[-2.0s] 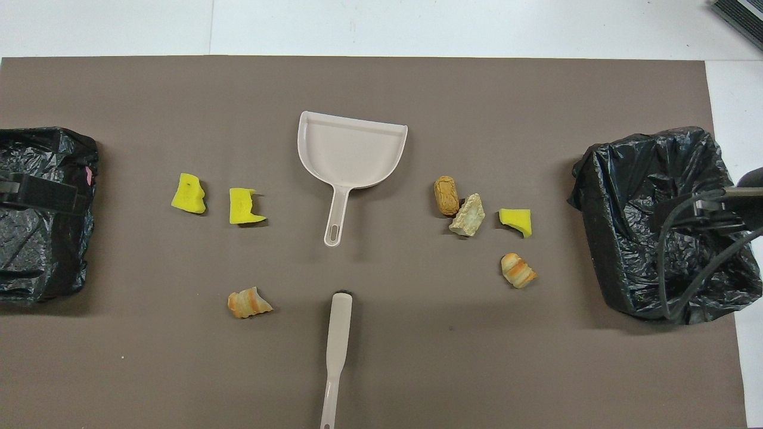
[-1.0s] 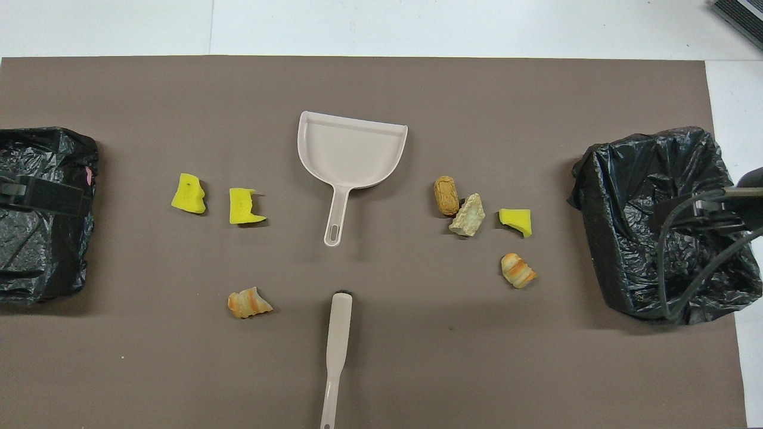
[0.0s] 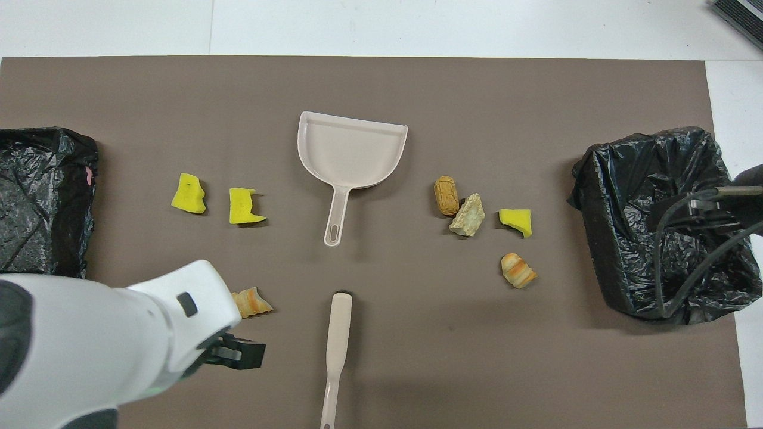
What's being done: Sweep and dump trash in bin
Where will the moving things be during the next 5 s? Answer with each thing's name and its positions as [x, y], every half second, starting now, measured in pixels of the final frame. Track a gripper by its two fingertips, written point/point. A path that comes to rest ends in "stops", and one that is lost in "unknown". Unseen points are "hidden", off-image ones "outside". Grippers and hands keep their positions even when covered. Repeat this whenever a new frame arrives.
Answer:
beige hand brush: [336, 355] [336, 355] [336, 355] [337, 357] [328, 355] [291, 328] [247, 292] [203, 226] [164, 164] [159, 133] [170, 167]
L-shaped yellow sponge scrap: [244, 207] [244, 207] [244, 207] [244, 207] [244, 207] [244, 207] [242, 203] [232, 188] stops
striped croissant piece: [249, 303] [249, 303] [249, 303] [249, 303] [249, 303] [249, 303] hidden [227, 300] stops
robot's left gripper: [244, 344]/[180, 331] [326, 393]/[273, 380] [355, 404]/[310, 391] [346, 402]/[318, 394] [329, 405]/[316, 401] [289, 367]/[276, 364] [240, 329]/[227, 326] [198, 264]/[186, 260] [135, 196]/[125, 185] [125, 147]/[119, 135] [138, 183]/[134, 172]
robot's right gripper: [720, 228]/[654, 226] [691, 214]/[629, 214] [659, 193]/[600, 195] [653, 189]/[594, 193] [633, 190]/[576, 194] [575, 184]/[520, 182] [500, 190]/[448, 182] [409, 211]/[362, 196] [366, 221]/[322, 209] stops

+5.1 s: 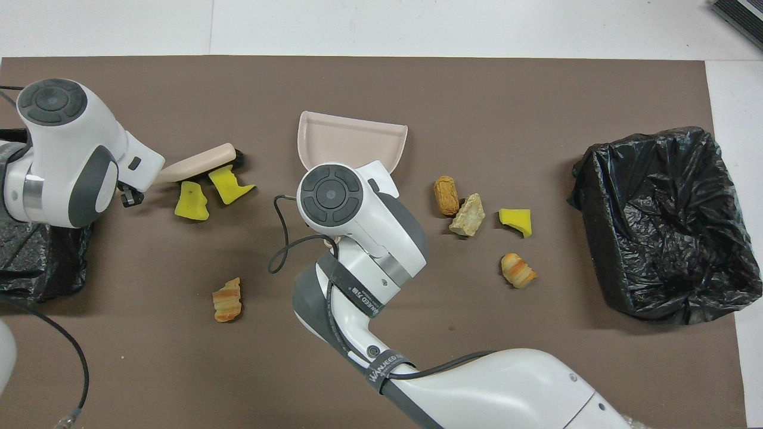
beige dustpan: [351, 160] [351, 160] [351, 160] [351, 160] [350, 156] [350, 142] [369, 133] [385, 160] [374, 200] [366, 216] [356, 217]
beige hand brush: [172, 174] [171, 220] [165, 233] [139, 244] [134, 275] [156, 291] [196, 295] [201, 310] [193, 326] [217, 330] [235, 305]
yellow sponge scrap: [191, 201] [207, 240] [213, 250] [213, 250] [213, 250] [215, 250] [229, 252] [246, 259] stops
L-shaped yellow sponge scrap: [229, 185] [237, 228] [243, 236] [243, 236] [243, 236] [244, 236] [250, 236] [266, 235] [266, 235] [266, 235] [273, 233]
striped croissant piece: [227, 300] [227, 300] [227, 300] [227, 300] [227, 300] [227, 300] [228, 302] [240, 310] [240, 310] [241, 309] [250, 300]
robot's left gripper: [139, 191]/[135, 179] [137, 244]/[133, 232] [125, 259]/[117, 248] [116, 279]/[103, 272] [125, 315]/[110, 313] [159, 324]/[145, 326] [210, 325]/[197, 327] [207, 341]/[193, 343] [204, 357]/[190, 362] [239, 360]/[226, 365] [254, 330]/[241, 335]
robot's right gripper: [365, 219]/[322, 207] [366, 218]/[323, 206] [368, 216]/[324, 205] [362, 222]/[323, 213] [350, 218]/[335, 216] [358, 207]/[342, 208] [418, 182]/[404, 191] [448, 181]/[440, 195] [442, 186]/[442, 202] [428, 194]/[430, 210] [421, 193]/[423, 208]

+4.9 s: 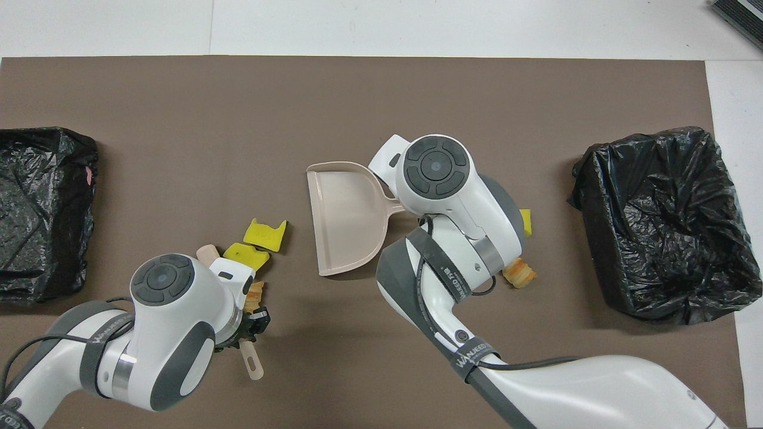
beige dustpan: [356, 217] [350, 215] [347, 214] [351, 210] [364, 238] [367, 251] [366, 253] [371, 244] [383, 225] [468, 204] [562, 186]
beige hand brush: [230, 307] [267, 291] [306, 270] [297, 302] [279, 349] [293, 348] [312, 330] [321, 319] [318, 322] [323, 353] [336, 383]
yellow sponge scrap: [246, 259] [293, 251] [336, 241] [344, 241] [358, 268] [361, 281] [361, 281] [370, 268] [384, 248] [466, 229] [559, 213]
L-shaped yellow sponge scrap: [266, 235] [318, 219] [348, 208] [352, 204] [367, 230] [370, 244] [371, 244] [378, 230] [394, 210] [477, 189] [568, 171]
striped croissant piece: [250, 300] hidden [294, 310] hidden [298, 299] [303, 296] [328, 279] [342, 263] [359, 242] [438, 223] [527, 209]
robot's left gripper: [251, 336]/[239, 341] [272, 314]/[260, 316] [317, 305]/[304, 305] [309, 330]/[295, 333] [301, 382]/[288, 389] [316, 375]/[304, 382] [335, 351]/[323, 354] [346, 338]/[333, 340] [323, 363]/[309, 365] [325, 419]/[311, 420] outside
robot's right gripper: [422, 193]/[423, 208] [416, 192]/[418, 208] [414, 192]/[416, 207] [417, 190]/[418, 206] [435, 216]/[437, 232] [439, 236]/[441, 251] [436, 238]/[437, 253] [440, 230]/[441, 245] [465, 210]/[464, 226] [549, 183]/[548, 200] [663, 176]/[663, 194]

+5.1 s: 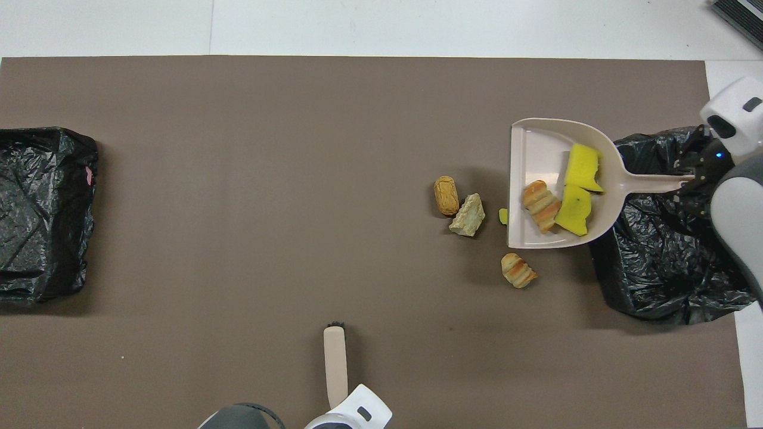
beige dustpan: [577, 184] [628, 196] [690, 211] [732, 217] [747, 217] [727, 215] [640, 200] [569, 165] [509, 158] [453, 156] [372, 183]
beige hand brush: [339, 387] [339, 387] [339, 385] [340, 375] [342, 360] stops
yellow sponge scrap: [573, 211] [626, 221] [687, 233] [705, 239] [688, 242] [688, 242] [688, 242] [688, 242] hidden [688, 242] [688, 242]
L-shaped yellow sponge scrap: [583, 168] [631, 178] [690, 189] [696, 191] [662, 189] [660, 191] hidden [660, 191] hidden [660, 191] [660, 191]
striped croissant piece: [541, 206] [592, 218] [622, 232] [630, 237] [628, 232] [628, 232] hidden [628, 232] hidden hidden [628, 232]
robot's left gripper: outside outside outside [357, 414]/[321, 417] [341, 344]/[286, 342] [233, 258]/[168, 253] [94, 230]/[19, 214] [69, 204]/outside [62, 201]/outside stops
robot's right gripper: [679, 177]/[679, 195] outside outside outside outside outside [758, 187]/[757, 208] [669, 196]/[658, 213] [570, 217]/[554, 227] [448, 231]/[431, 234] [361, 253]/[345, 253]

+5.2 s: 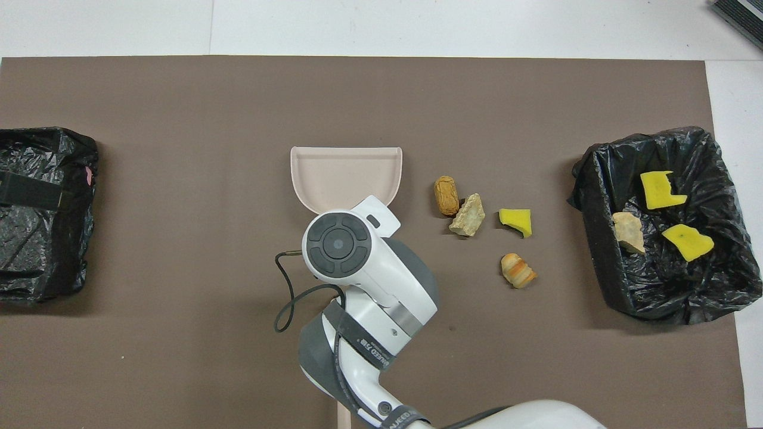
beige hand brush: [342, 360] [342, 360] [342, 360] [342, 360] [342, 360] [375, 346] [436, 318] [519, 286] [515, 282] [499, 282] [506, 278]
small yellow sponge scrap: [516, 220] [516, 220] [516, 220] [516, 220] [516, 220] [516, 220] [516, 220] [516, 220] [501, 214] [489, 207] [488, 205]
striped croissant piece: [517, 271] [517, 271] [517, 271] [517, 271] [517, 271] [517, 271] [517, 271] [517, 271] [494, 266] [475, 263] [470, 262]
robot's left gripper: [62, 201]/outside [66, 202]/outside [63, 200]/outside [67, 192]/outside [75, 208]/[5, 197] [88, 201]/[20, 189] [221, 187]/[162, 172] [337, 213]/[289, 205] [361, 240]/[318, 232] [348, 240]/[333, 237] [316, 251]/[300, 245]
robot's right gripper: [350, 254]/[334, 254] [358, 274]/[313, 275] [355, 359]/[308, 360] [362, 397]/[318, 398] [350, 401]/[336, 401] [369, 396]/[356, 395] [459, 337]/[445, 333] [541, 314]/[527, 309] [529, 314]/[517, 310] [499, 315]/[486, 314] [529, 302]/[515, 301]

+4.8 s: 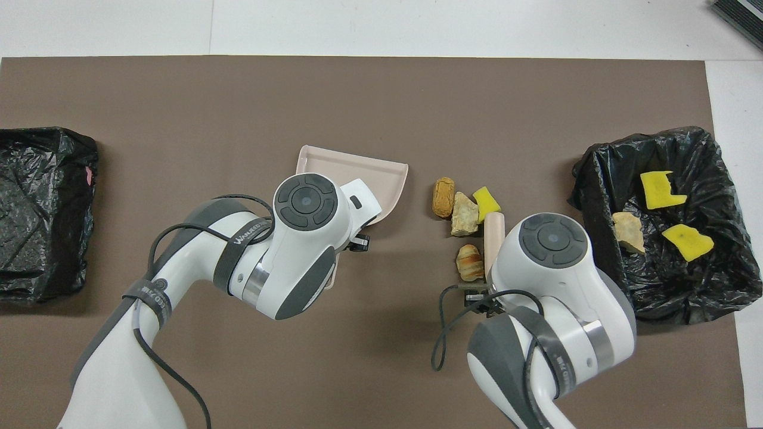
beige dustpan: [347, 198] [326, 199] [303, 198] [331, 219] [337, 238] [336, 247] [335, 252] [335, 252] [336, 255] [338, 259] [340, 261]
beige hand brush: [495, 282] [521, 271] [522, 275] [542, 252] [527, 242] [508, 240] [464, 253] [405, 275] [432, 296] [497, 316] [490, 300]
brown oval nugget: [444, 197] [444, 197] [444, 197] [444, 197] [444, 197] [439, 197] [422, 191] [401, 182] [395, 178] stops
pale bread chunk: [465, 214] [465, 214] [465, 214] [465, 214] [465, 214] [457, 219] [420, 241] [370, 273] [355, 282] stops
small yellow sponge scrap: [485, 204] [491, 206] [491, 206] [495, 203] [491, 200] [476, 204] [431, 223] [371, 248] [354, 254] stops
robot's left gripper: [335, 246]/[319, 242] [278, 248]/[263, 239] [265, 242]/[252, 230] [293, 257]/[283, 244] [294, 269]/[284, 256] [289, 281]/[281, 266] [291, 285]/[284, 270] [291, 283]/[285, 269] [291, 280]/[286, 265] stops
robot's right gripper: [511, 309]/[498, 309] [538, 301]/[524, 302] [535, 305]/[522, 307] [558, 282]/[545, 283] [544, 267]/[532, 269] [516, 264]/[504, 267] [464, 278]/[452, 281] [408, 307]/[396, 311] [467, 316]/[454, 319] [509, 346]/[495, 343] [483, 328]/[471, 325]

